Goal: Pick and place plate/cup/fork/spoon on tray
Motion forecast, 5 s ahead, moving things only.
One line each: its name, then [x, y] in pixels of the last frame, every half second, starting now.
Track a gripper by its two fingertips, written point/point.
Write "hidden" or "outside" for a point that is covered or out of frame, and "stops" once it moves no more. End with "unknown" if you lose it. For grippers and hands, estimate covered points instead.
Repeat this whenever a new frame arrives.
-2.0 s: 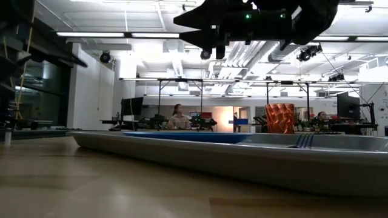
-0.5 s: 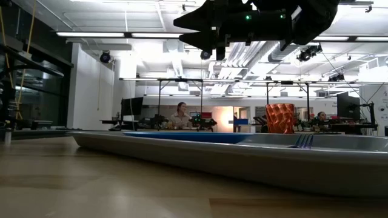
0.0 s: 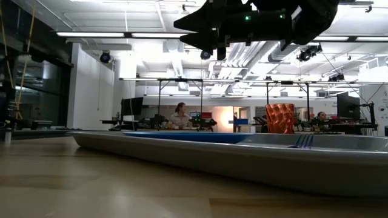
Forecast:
metal spoon with wooden handle: hidden hidden [111, 16] [145, 20] [160, 27] [165, 29] [169, 31] [170, 31] [175, 36] [168, 16] [169, 9]
robot's left gripper: outside outside [91, 35]/[91, 35] [132, 49]/[132, 49] [147, 51]/[147, 51] [159, 58]/[159, 58] [158, 59]/[158, 59] [157, 60]/[158, 58] [141, 57]/[144, 52] [125, 42]/[126, 29] [144, 41]/[144, 29]
robot's right gripper: [174, 26]/[179, 39] [174, 26]/[179, 39] [174, 22]/[177, 36] [174, 1]/[178, 16] [176, 5]/[182, 18] [165, 8]/[173, 20] [169, 11]/[174, 18] [171, 14]/[172, 15] [175, 20]/[175, 20] outside outside

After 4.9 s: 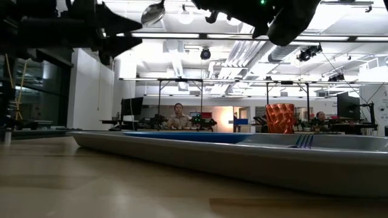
metal spoon with wooden handle: [162, 0] [197, 45] [182, 45] [171, 40] [159, 36] [148, 31] [145, 22] [141, 12] [142, 11] [144, 12] [147, 14]
robot's left gripper: [142, 40]/[142, 27] [145, 38]/[145, 27] [160, 20]/[159, 8] [167, 5]/outside [166, 2]/[166, 1] [135, 0]/outside outside outside outside outside outside
robot's right gripper: outside [190, 35]/[190, 36] [174, 34]/[175, 34] [165, 27]/[165, 27] [165, 27]/[165, 27] [192, 43]/[196, 46] [181, 21]/[188, 30] [167, 20]/[173, 32] [165, 22]/[170, 33] [166, 25]/[169, 32] [168, 31]/[168, 31]

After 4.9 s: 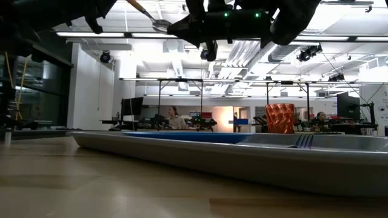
metal spoon with wooden handle: [145, 13] [154, 20] [159, 35] [163, 49] [164, 56] [162, 56] [159, 53] [151, 35] [144, 12] [156, 3] [172, 10]
robot's left gripper: outside [127, 4]/outside [139, 17]/[141, 8] [144, 39]/[140, 30] [144, 51]/[135, 40] [151, 78]/[146, 72] [142, 80]/[142, 79] [136, 63]/[136, 63] [138, 29]/[137, 28] [161, 16]/[161, 15] [170, 29]/[170, 28]
robot's right gripper: [168, 30]/[168, 30] [186, 33]/[186, 33] [229, 11]/[229, 11] [222, 42]/[222, 42] [197, 37]/[197, 37] [196, 36]/[196, 36] [199, 38]/[200, 38] [256, 64]/[258, 61] [255, 74]/[261, 78] [226, 22]/[228, 32] [180, 25]/[186, 31]

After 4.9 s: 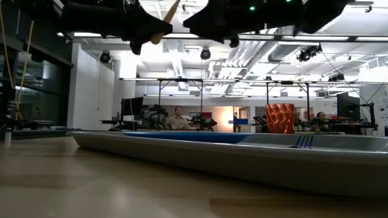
metal spoon with wooden handle: [172, 10] [170, 9] [167, 8] [181, 8] [184, 10] [191, 17] [227, 53] [259, 75] [274, 75] [290, 76] [287, 78]
robot's left gripper: [172, 29]/[172, 28] [165, 29]/[164, 28] [171, 27]/[171, 26] [186, 27]/[185, 25] [188, 29]/[188, 28] [186, 43]/[186, 35] [158, 26]/[156, 15] [141, 3]/outside [142, 3]/outside [143, 5]/outside [143, 6]/outside
robot's right gripper: [184, 25]/[190, 31] [176, 17]/[182, 26] [177, 2]/[181, 13] [177, 3]/[181, 13] [177, 4]/[180, 12] [182, 11]/[183, 12] [209, 60]/[209, 60] [274, 65]/[274, 66] [280, 68]/[281, 69] [276, 72]/[277, 73] [273, 74]/[274, 75]

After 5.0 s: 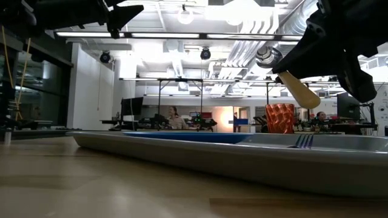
metal spoon with wooden handle: [287, 78] [269, 73] [258, 70] [257, 68] [253, 65] [241, 61] [231, 56] [305, 73] [321, 90] [320, 103] [324, 115]
robot's left gripper: [143, 6]/outside [167, 23]/[163, 9] [219, 41]/[215, 25] [240, 33]/[238, 19] [240, 32]/[239, 24] [239, 31]/[239, 31] [231, 21]/[231, 21] outside [324, 24]/[324, 24] [321, 49]/[321, 49] [329, 75]/[330, 75]
robot's right gripper: [273, 74]/[274, 75] [259, 71]/[260, 72] [249, 67]/[250, 68] [249, 63]/[249, 64] [247, 65]/[247, 66] [245, 63]/[248, 70] [284, 29]/[287, 44] [293, 4]/[294, 20] [292, 6]/[294, 22] stops

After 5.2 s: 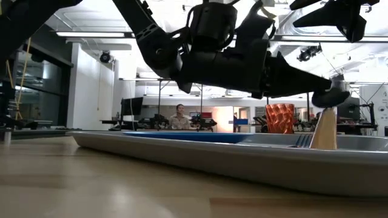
metal spoon with wooden handle: [327, 121] [303, 151] [298, 154] [298, 154] [298, 154] [298, 154] [305, 154] [314, 154] [330, 122] [327, 56] [285, 46]
iridescent purple fork: [304, 147] [304, 147] [304, 147] [304, 147] [304, 147] [304, 147] [304, 147] [304, 147] [316, 147] [321, 147] [321, 147]
robot's left gripper: [326, 83]/[327, 83] [322, 74]/[324, 73] [220, 66]/[218, 63] outside outside outside stops
robot's right gripper: [291, 8]/[294, 23] [291, 8]/[294, 23] [292, 9]/[294, 24] [276, 66]/[282, 81] [265, 106]/[278, 118] [267, 135]/[284, 139] [277, 148]/[294, 148] [290, 151]/[301, 151] [295, 142]/[295, 142] [289, 62]/[289, 62] [248, 18]/[248, 18]

